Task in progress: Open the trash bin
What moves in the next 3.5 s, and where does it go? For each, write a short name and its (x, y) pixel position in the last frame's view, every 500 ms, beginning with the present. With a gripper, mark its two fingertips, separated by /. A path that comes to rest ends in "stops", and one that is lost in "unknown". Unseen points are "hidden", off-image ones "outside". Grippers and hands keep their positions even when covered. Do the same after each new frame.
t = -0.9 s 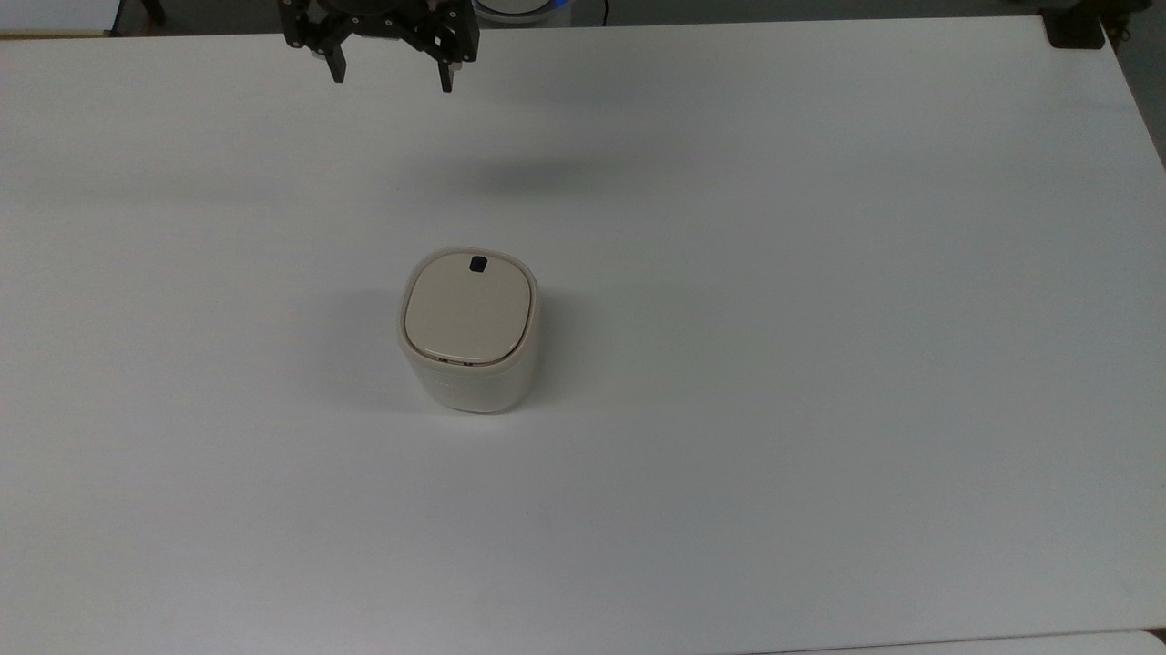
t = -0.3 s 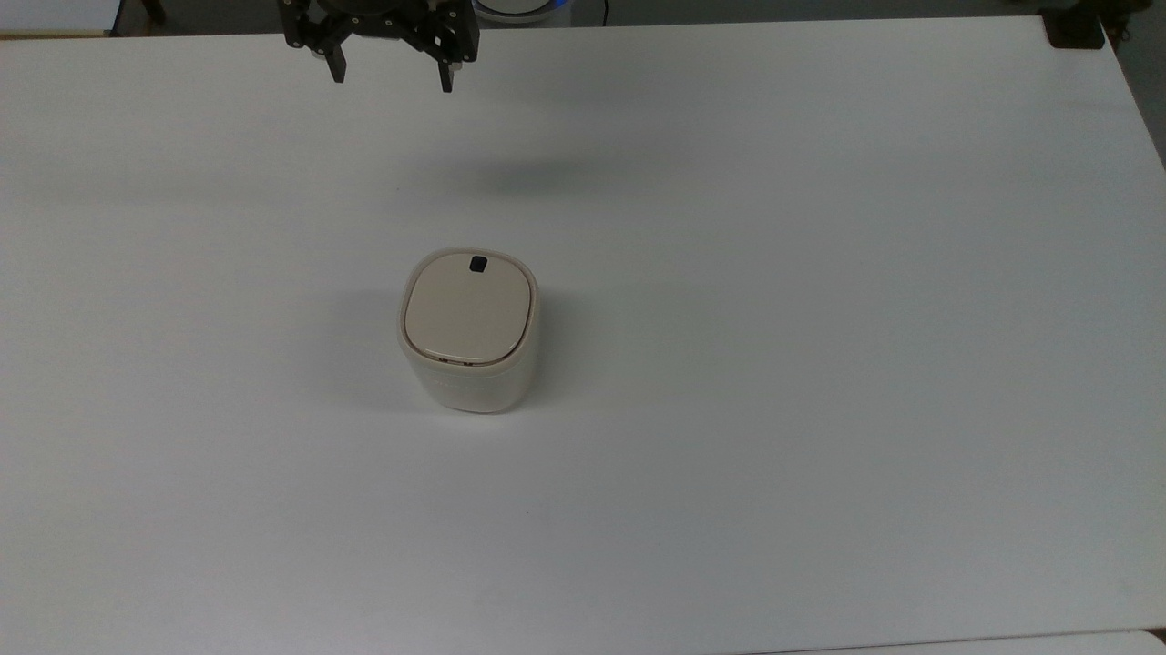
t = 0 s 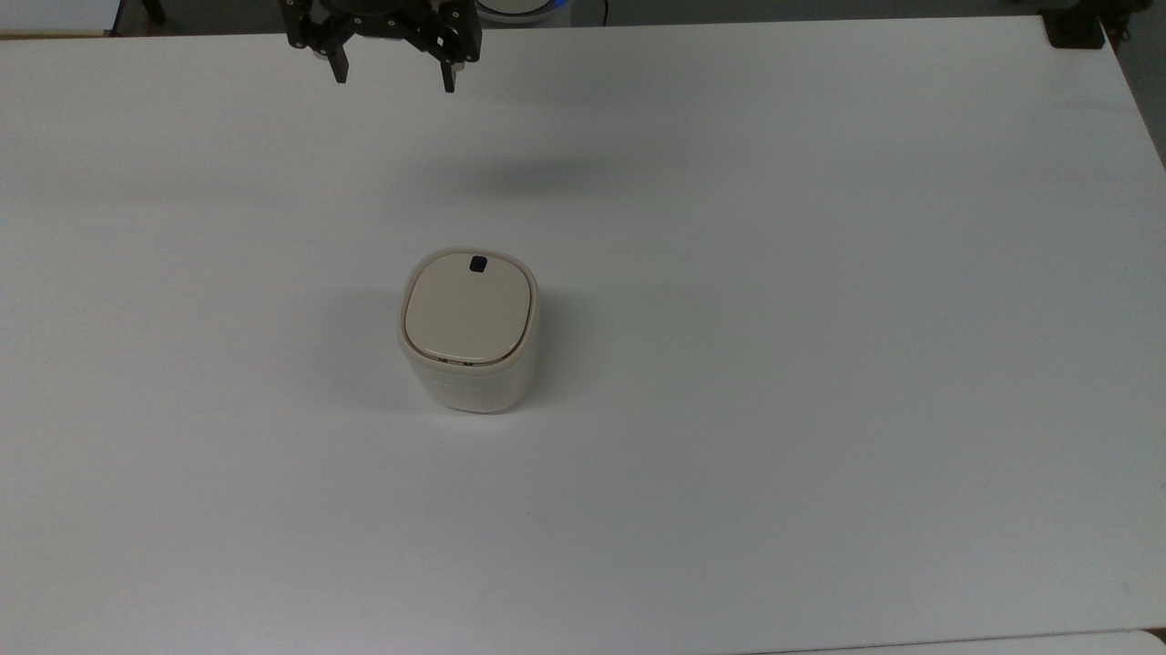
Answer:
robot gripper: (341, 82)/(450, 91) (368, 94)/(432, 100) (414, 163)/(425, 165) (481, 265)/(490, 265) (485, 288)/(494, 290) (486, 294)/(495, 294) (476, 277)/(489, 279) (404, 107)/(470, 113)

